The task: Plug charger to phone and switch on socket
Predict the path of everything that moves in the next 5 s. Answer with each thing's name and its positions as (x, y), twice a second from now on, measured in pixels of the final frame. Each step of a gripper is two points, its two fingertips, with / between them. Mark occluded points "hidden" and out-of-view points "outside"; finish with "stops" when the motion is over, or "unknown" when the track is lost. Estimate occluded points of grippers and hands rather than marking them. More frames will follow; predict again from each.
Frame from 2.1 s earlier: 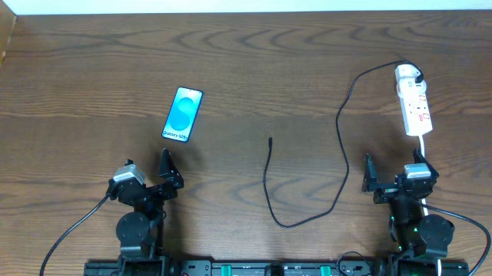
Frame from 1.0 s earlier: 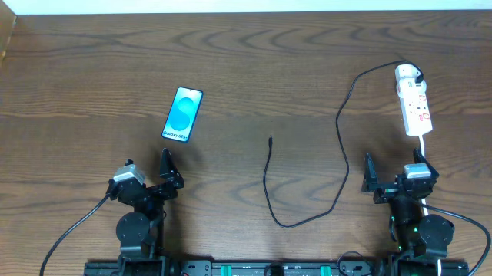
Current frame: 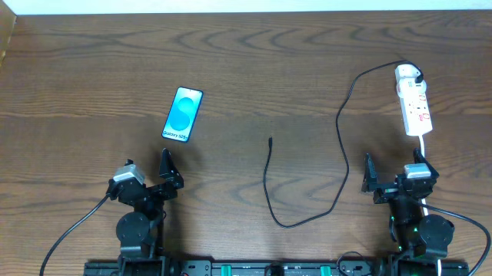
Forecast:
robot's left gripper: (132, 161)/(165, 152) (132, 161)/(165, 152) (132, 161)/(165, 152) (132, 161)/(165, 152) (132, 161)/(165, 152) (132, 161)/(165, 152) (132, 161)/(165, 152) (132, 161)/(165, 152) (129, 160)/(165, 152) (118, 131)/(157, 121) (119, 92)/(160, 87)

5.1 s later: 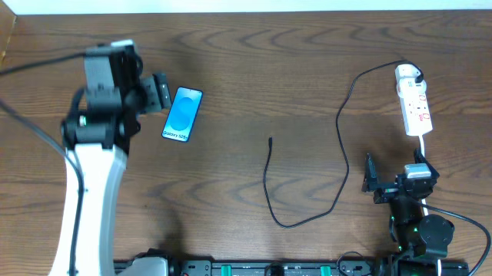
robot's left gripper: (120, 87)/(161, 83) (128, 80)/(166, 80) (140, 86)/(164, 87) (142, 78)/(182, 82) (160, 93)/(194, 99) (164, 101)/(197, 107) (165, 101)/(198, 107) (168, 109)/(199, 115) (168, 111)/(199, 117) stops

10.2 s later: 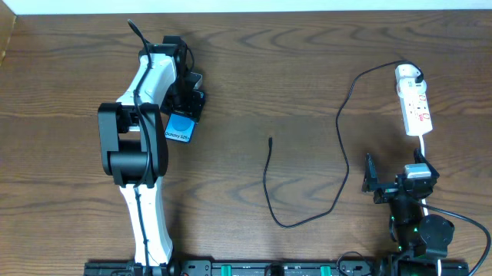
blue-screen smartphone: (184, 116) (184, 116) (184, 116) (185, 114) (186, 109) (195, 103) (231, 88) (244, 87) (248, 79) stops
robot's left gripper: (174, 114)/(197, 122) (175, 114)/(196, 122) (175, 115)/(196, 122) (175, 115)/(196, 122) (175, 113)/(197, 120) (185, 103)/(206, 107) (224, 96)/(240, 84) (242, 95)/(249, 70) (247, 90)/(250, 61) stops

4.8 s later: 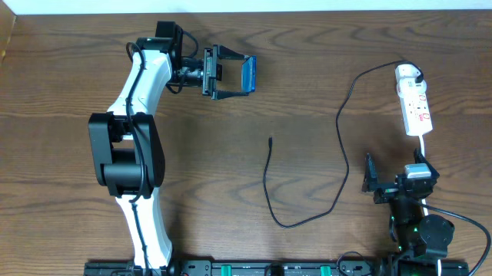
blue-screen smartphone: (248, 75) (248, 75) (247, 77) (243, 82) (236, 86) (229, 90) (232, 87) (238, 82) (242, 78) stops
robot's left gripper: (248, 90)/(249, 60) (248, 90)/(249, 60) (247, 91)/(249, 62) (243, 96)/(248, 68) (241, 97)/(247, 70) (229, 103)/(237, 78) (226, 94)/(235, 70) (239, 88)/(249, 64) stops
robot's right gripper: (369, 155)/(413, 150) (369, 155)/(413, 150) (369, 155)/(413, 150) (369, 155)/(413, 150) (369, 155)/(413, 150) (369, 155)/(414, 150) (373, 151)/(419, 146) (374, 148)/(422, 141) (364, 113)/(407, 98) (337, 73)/(351, 70) (318, 75)/(325, 85)

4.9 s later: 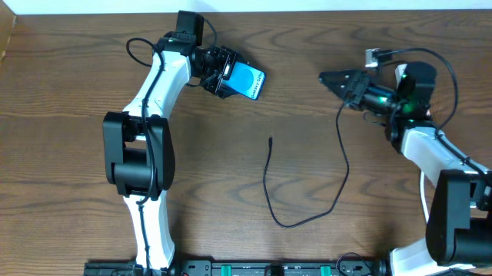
blue-screen smartphone: (241, 78) (252, 84) (263, 89) (271, 93) (276, 95) (281, 98) (283, 98) (285, 98) (286, 98) (300, 96) (314, 94)
robot's left gripper: (237, 88)/(247, 64) (247, 92)/(257, 68) (257, 96)/(269, 72) (268, 102)/(280, 79) (281, 108)/(294, 86) (281, 109)/(294, 86) (285, 110)/(296, 86) (285, 110)/(297, 86) (285, 110)/(297, 86) (282, 113)/(298, 81) (244, 81)/(264, 49)
robot's right gripper: (319, 75)/(326, 85) (307, 79)/(315, 88) (272, 93)/(289, 101) (277, 93)/(299, 102) (279, 93)/(299, 102) (283, 95)/(295, 100) (283, 96)/(293, 100) (286, 97)/(290, 99) (288, 98)/(290, 99) (290, 98)/(290, 98) (318, 89)/(318, 89)

